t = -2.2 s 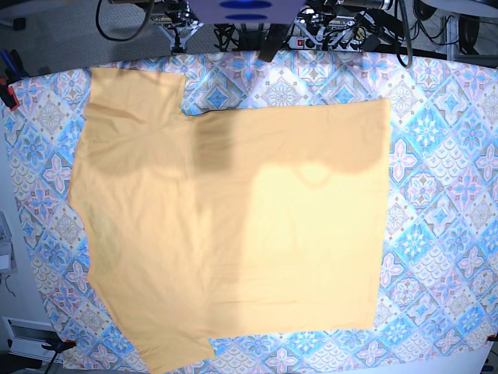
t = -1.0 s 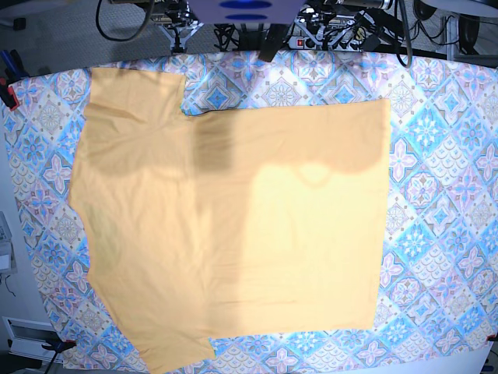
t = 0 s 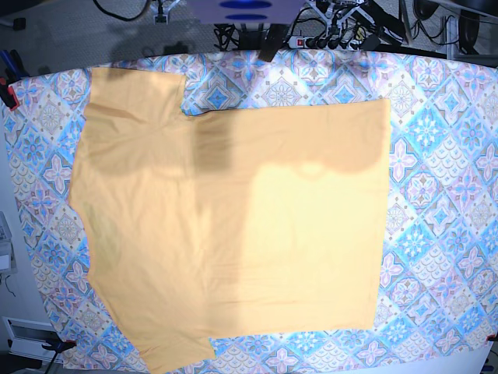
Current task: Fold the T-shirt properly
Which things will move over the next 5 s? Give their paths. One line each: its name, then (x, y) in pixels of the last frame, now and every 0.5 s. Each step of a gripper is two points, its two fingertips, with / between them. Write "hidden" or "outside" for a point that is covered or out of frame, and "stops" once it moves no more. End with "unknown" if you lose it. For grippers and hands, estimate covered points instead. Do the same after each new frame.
robot's left gripper: outside outside (337, 5)/(336, 5) (338, 10)/(337, 9) (341, 33)/(340, 33) (348, 76)/(347, 77) (366, 107)/(364, 109) (363, 93)/(355, 101) (360, 88)/(354, 101) (371, 97)/(366, 110) (372, 104)/(369, 113)
robot's right gripper: outside outside outside (137, 7)/(137, 7) (119, 17)/(119, 17) (111, 36)/(111, 36) (111, 45)/(111, 45) stops

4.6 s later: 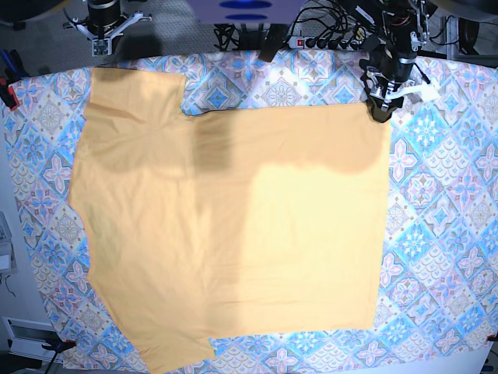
robot's right gripper: (111, 45)/(111, 45) (111, 51)/(111, 51) (112, 47)/(107, 47) (95, 65)/(86, 66) (106, 75)/(92, 73) (97, 95)/(85, 89) (110, 78)/(98, 72) (117, 81)/(106, 76) (115, 80)/(106, 75) (101, 78)/(92, 73) (107, 73)/(98, 68)

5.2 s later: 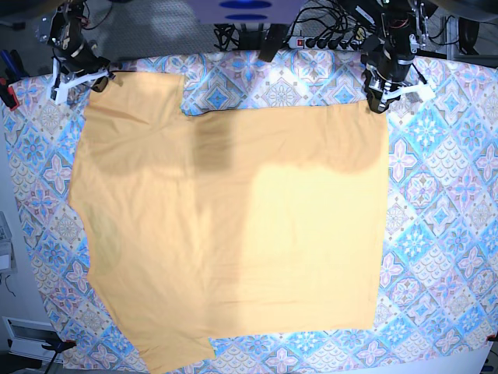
yellow T-shirt: (224, 217) (224, 217) (223, 211) (225, 197) (225, 185) (240, 157) (243, 164) (243, 165) (243, 166) (245, 175) (247, 182)
robot's left gripper: (365, 105)/(365, 106) (365, 105)/(365, 106) (367, 92)/(366, 92) (374, 70)/(373, 71) (372, 57)/(372, 57) (379, 41)/(378, 41) (379, 62)/(379, 62) (381, 67)/(381, 68) (382, 72)/(382, 73) (387, 108)/(386, 109) (402, 133)/(401, 134)
robot's right gripper: (113, 78)/(105, 74) (110, 76)/(110, 76) (99, 64)/(99, 64) (95, 47)/(95, 47) (86, 36)/(86, 36) (88, 33)/(88, 32) (88, 74)/(87, 74) (91, 87)/(91, 87) (91, 92)/(90, 92) (97, 114)/(97, 114) (102, 126)/(101, 125)

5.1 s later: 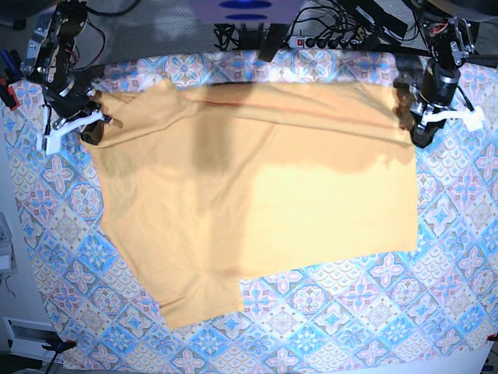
yellow T-shirt: (247, 184) (252, 189) (254, 191) (255, 192) (255, 192) (255, 192) (255, 192) (255, 192) (255, 192) (255, 192) (260, 192)
robot's left gripper: (410, 143)/(410, 143) (418, 142)/(417, 142) (420, 152)/(420, 153) (413, 156)/(413, 157) (413, 156)/(413, 156) (412, 144)/(408, 152) (410, 136)/(404, 146) (396, 93)/(391, 104) (390, 91)/(386, 102) (389, 104)/(388, 105) (403, 109)/(402, 110)
robot's right gripper: (104, 133)/(103, 133) (122, 153)/(122, 153) (136, 180)/(135, 179) (145, 189)/(144, 189) (146, 206)/(143, 206) (140, 198)/(132, 197) (124, 160)/(116, 159) (120, 149)/(113, 147) (121, 146)/(113, 144) (123, 127)/(115, 125) (111, 121)/(102, 118)

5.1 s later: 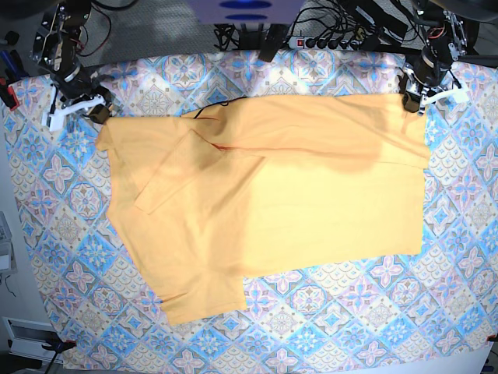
yellow T-shirt: (261, 192) (261, 192) (261, 192) (261, 192) (261, 192) (261, 192) (254, 186) (256, 170) (252, 164) (247, 158) (247, 158)
robot's left gripper: (403, 110)/(403, 111) (403, 109)/(403, 110) (403, 109)/(403, 110) (403, 109)/(403, 110) (403, 109)/(403, 110) (403, 109)/(403, 110) (405, 104)/(405, 105) (402, 81)/(402, 82) (402, 75)/(402, 75) (397, 70)/(396, 74) (399, 59)/(396, 67)
robot's right gripper: (110, 113)/(103, 109) (114, 116)/(108, 111) (121, 116)/(114, 109) (133, 119)/(120, 109) (130, 129)/(119, 118) (125, 120)/(124, 119) (102, 105)/(102, 104) (101, 89)/(100, 89) (97, 79)/(96, 79) (88, 79)/(86, 77) (83, 80)/(81, 77)

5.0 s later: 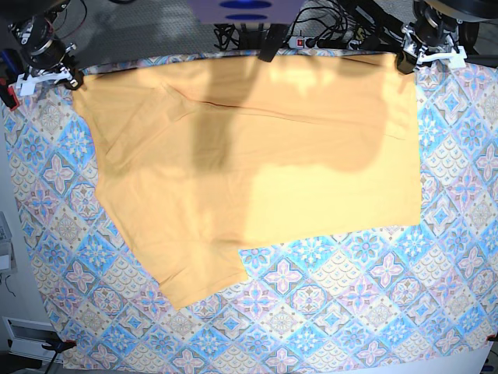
robot's left gripper: (399, 59)/(396, 67) (404, 50)/(400, 58) (407, 54)/(403, 61) (424, 84)/(420, 91) (435, 135)/(430, 142) (436, 158)/(431, 165) (434, 188)/(429, 196) (419, 205)/(413, 213) (427, 201)/(420, 209) (425, 199)/(418, 206) (418, 188)/(411, 196)
robot's right gripper: (83, 80)/(81, 77) (72, 78)/(70, 75) (72, 78)/(70, 75) (67, 87)/(64, 85) (76, 114)/(74, 112) (103, 170)/(98, 169) (115, 193)/(110, 192) stops

